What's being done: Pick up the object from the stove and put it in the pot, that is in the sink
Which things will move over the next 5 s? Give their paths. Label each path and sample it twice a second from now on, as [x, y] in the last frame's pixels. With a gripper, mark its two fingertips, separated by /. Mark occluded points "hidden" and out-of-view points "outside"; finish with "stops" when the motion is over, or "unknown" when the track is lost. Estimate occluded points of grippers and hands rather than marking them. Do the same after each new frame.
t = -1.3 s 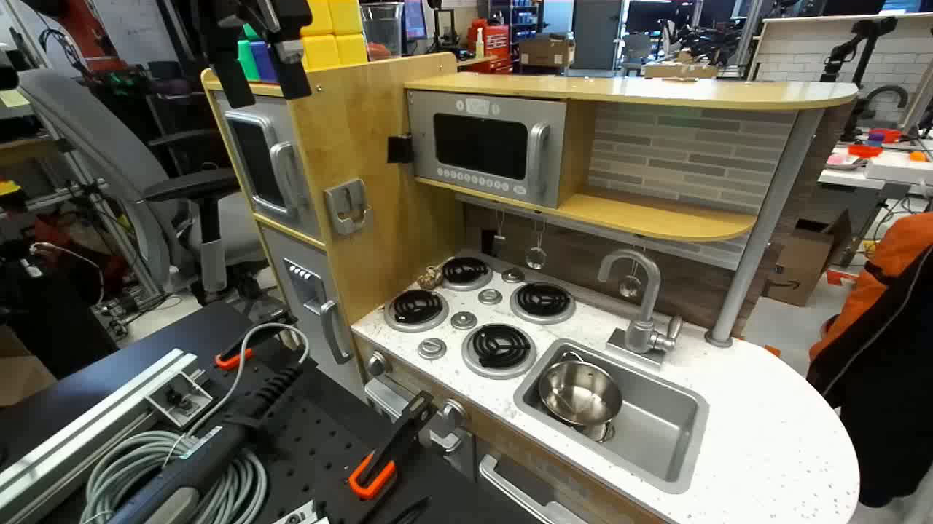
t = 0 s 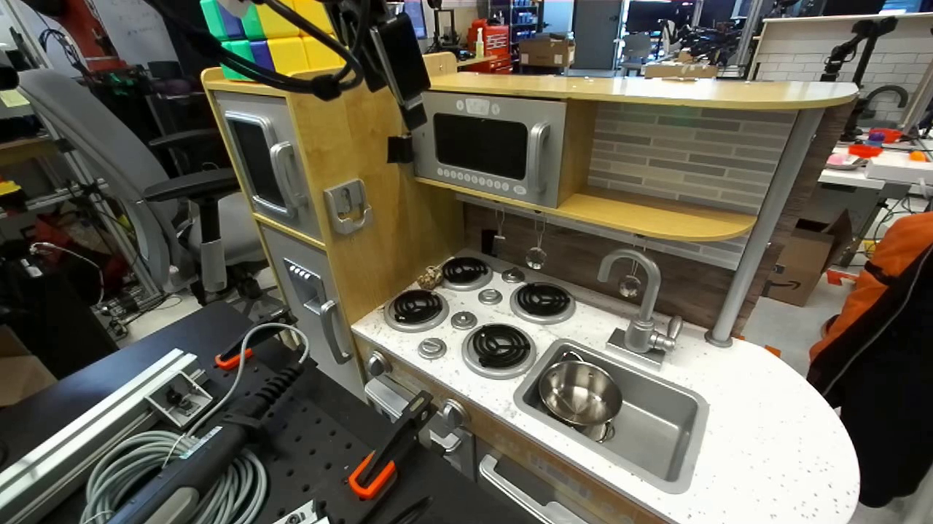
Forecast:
gripper: [416, 124]/[381, 90] [424, 163]/[395, 128] [448, 226]/[439, 192] [457, 252]/[446, 223] [466, 251]/[438, 222] [463, 251]/[432, 222] [430, 294]/[411, 266] [434, 298]/[416, 271] [453, 284]/[435, 256] [456, 279]/[439, 248] [462, 302]/[447, 267]

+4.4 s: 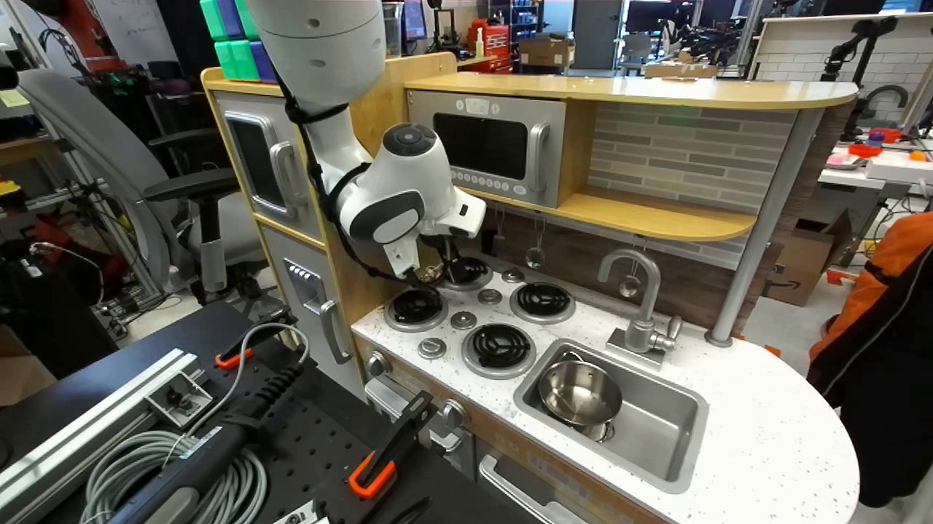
small leopard-print plush toy: [429, 275] [429, 275] [429, 275] [426, 276] [424, 277] [424, 277] [430, 278] [475, 287] [519, 295] [542, 330] [570, 360]
gripper: [457, 276]/[440, 245] [461, 302]/[445, 266] [449, 290]/[433, 255] [450, 277]/[435, 243] [439, 287]/[430, 255] [435, 284]/[433, 272] [443, 275]/[443, 275] [486, 267]/[486, 266] [525, 283]/[525, 282] [550, 317]/[550, 317] [574, 351]/[575, 350]

